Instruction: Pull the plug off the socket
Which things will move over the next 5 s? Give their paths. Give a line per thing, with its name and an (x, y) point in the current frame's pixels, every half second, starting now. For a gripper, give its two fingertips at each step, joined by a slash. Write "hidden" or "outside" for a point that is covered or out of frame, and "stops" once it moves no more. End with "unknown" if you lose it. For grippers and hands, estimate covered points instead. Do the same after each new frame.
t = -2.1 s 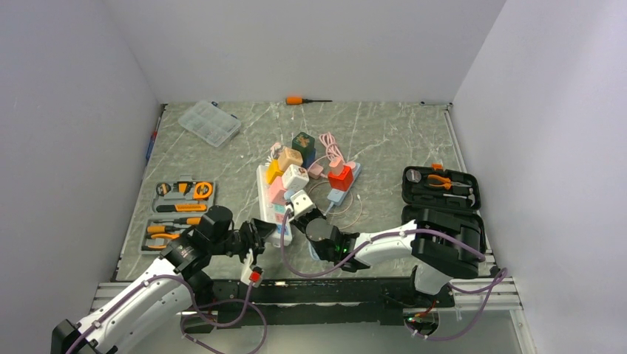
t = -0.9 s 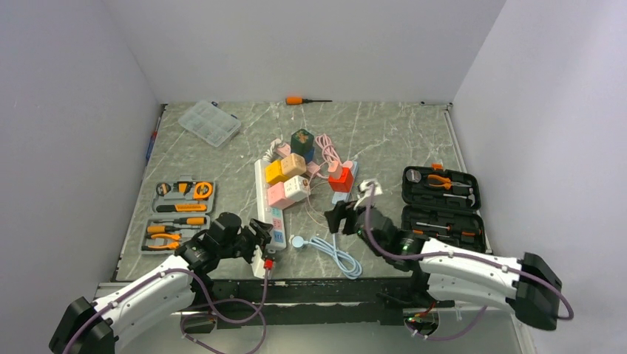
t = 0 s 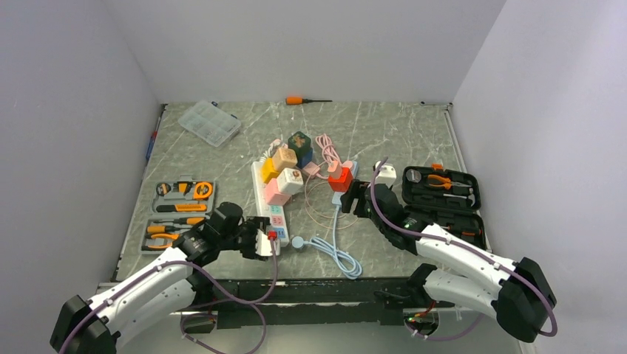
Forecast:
pink charger plug: (335, 169) (335, 169) (335, 169) (335, 169) (335, 169) (335, 169) (334, 169) (329, 169) (325, 173) (326, 180) hidden
robot's left gripper: (270, 225)/(269, 247) (261, 239)/(258, 267) (268, 197)/(274, 229) (293, 145)/(303, 177) (309, 137)/(314, 168) (306, 146)/(309, 179) (303, 150)/(306, 183) (302, 150)/(305, 183) (320, 151)/(319, 182) (340, 170)/(332, 196) (348, 177)/(339, 202)
robot's right gripper: (342, 196)/(364, 198) (344, 193)/(366, 195) (356, 183)/(375, 191) (348, 193)/(362, 202) (343, 197)/(353, 203) (344, 196)/(352, 202) (339, 198)/(347, 205) (333, 196)/(337, 199) (339, 197)/(344, 199) (342, 204)/(347, 206) (343, 204)/(348, 206)

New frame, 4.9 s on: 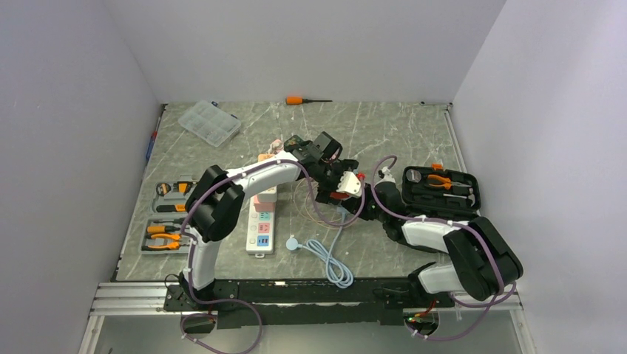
red cube socket: (341, 190) (341, 190) (342, 189) (343, 187) (342, 187) (342, 185) (343, 183) (342, 182) (341, 181) (327, 184) (325, 203)
light blue power strip: (350, 191) (350, 191) (350, 190) (351, 189) (351, 188) (352, 188) (353, 188) (353, 187) (353, 187) (359, 183) (364, 185)
robot's left gripper: (348, 179)/(338, 204) (345, 174)/(337, 199) (342, 179)/(337, 198) (341, 180)/(338, 198) (340, 179)/(339, 196) (342, 176)/(342, 193) (342, 175)/(342, 192) (340, 175)/(338, 192) (338, 173)/(336, 191) (319, 175)/(317, 194) (325, 193)/(322, 210)

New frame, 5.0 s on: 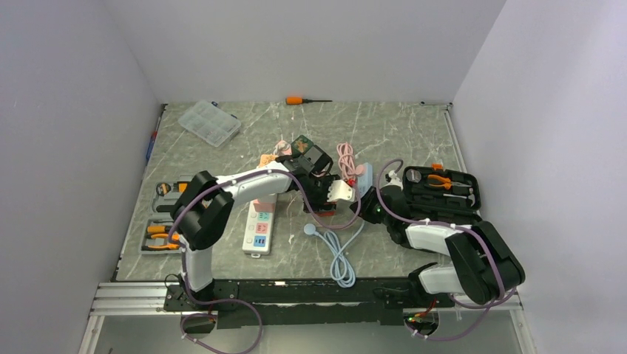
light blue power strip: (364, 186) (364, 186) (363, 186) (361, 186) (360, 184) (358, 183) (355, 184) (351, 188) stops
robot's left gripper: (325, 196)/(322, 213) (338, 191)/(335, 217) (338, 157)/(338, 187) (344, 163)/(344, 190) (342, 157)/(341, 182) (343, 166)/(341, 180) (341, 170)/(341, 171) (336, 173)/(336, 174) (332, 174)/(332, 175) (332, 174)/(331, 175) (339, 153)/(337, 178)
robot's right gripper: (352, 206)/(358, 208) (353, 208)/(359, 210) (353, 208)/(359, 209) (352, 205)/(358, 206) (351, 202)/(357, 202) (348, 200)/(354, 200) (342, 200)/(351, 199) (340, 179)/(351, 179) (335, 178)/(341, 178) stops

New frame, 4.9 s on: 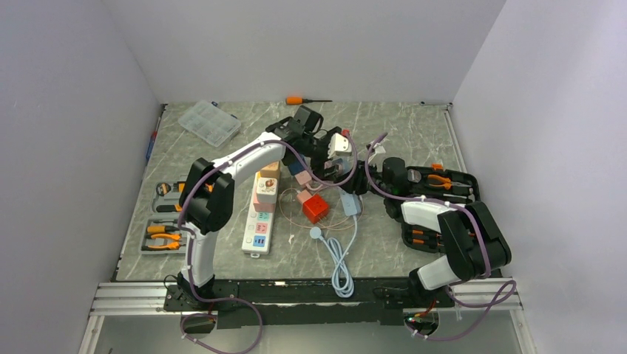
light blue power strip: (348, 190) (348, 187) (348, 186) (346, 181) (345, 177) (348, 173) (364, 169) (367, 169) stops
round pink plug: hidden (337, 167) (336, 165) (334, 163) (332, 161) (331, 164) hidden hidden hidden (333, 151) (333, 151)
robot's left gripper: (339, 155)/(337, 180) (337, 158)/(332, 180) (335, 165)/(330, 178) (330, 172)/(329, 174) (327, 170)/(326, 172) (326, 172)/(324, 175) (330, 177)/(328, 180) (327, 152)/(327, 155) (321, 152)/(322, 156) (311, 147)/(315, 169) (276, 129)/(288, 154)
robot's right gripper: (334, 181)/(338, 180) (335, 177)/(340, 175) (334, 175)/(339, 173) (332, 174)/(336, 171) (331, 170)/(334, 167) (333, 168)/(337, 165) (352, 161)/(357, 160) (369, 165)/(375, 166) (367, 159)/(377, 162) (357, 167)/(369, 168) (354, 223)/(358, 223)

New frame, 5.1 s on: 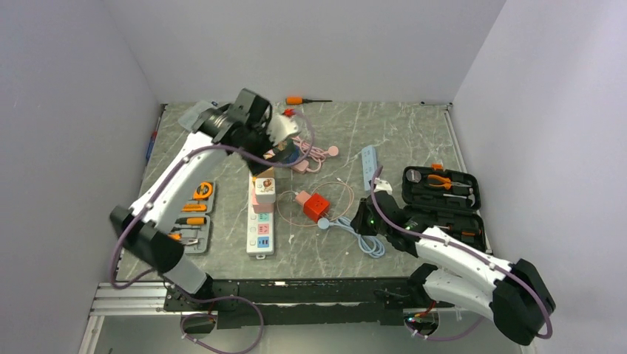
robot's left gripper: (250, 142)/(264, 169) (217, 182)/(233, 206) (222, 173)/(240, 197) (225, 173)/(242, 198) (225, 172)/(242, 197) (226, 169)/(242, 195) (225, 171)/(241, 198) (226, 175)/(241, 203) (241, 180)/(249, 213) (279, 198)/(274, 229) (297, 201)/(289, 228)
robot's right gripper: (352, 223)/(355, 223) (370, 229)/(373, 231) (378, 220)/(381, 222) (335, 231)/(335, 231) (379, 228)/(379, 228) (344, 202)/(358, 203) (306, 202)/(328, 192) (304, 216)/(325, 201) (308, 218)/(320, 207) (305, 210)/(315, 197) (308, 230)/(315, 216)

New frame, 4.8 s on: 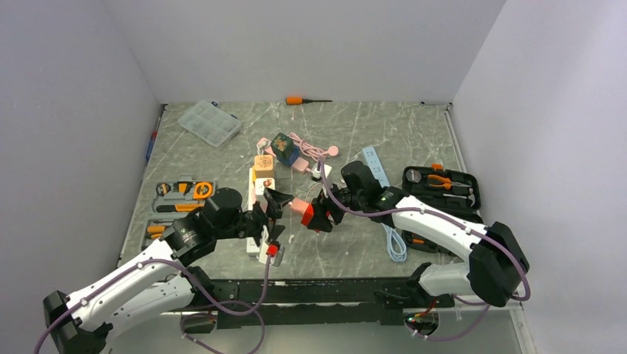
red cube socket: (313, 216) (315, 221) (315, 223) (314, 222) (312, 221) (312, 221) (319, 227) (342, 228) (366, 218) stops
robot's left gripper: (293, 198)/(286, 226) (304, 202)/(296, 224) (307, 205)/(301, 219) (305, 211)/(302, 217) (305, 210)/(302, 216) (304, 210)/(301, 216) (300, 204)/(296, 209) (290, 196)/(287, 202) (295, 196)/(292, 202) (298, 201)/(295, 207) (331, 208)/(327, 214)
robot's right gripper: (308, 226)/(315, 212) (310, 231)/(316, 217) (310, 235)/(315, 221) (307, 234)/(312, 220) (303, 235)/(308, 219) (303, 235)/(307, 221) (312, 239)/(317, 225) (334, 226)/(346, 217) (356, 221)/(375, 221) (353, 200)/(380, 203) (368, 175)/(396, 184)

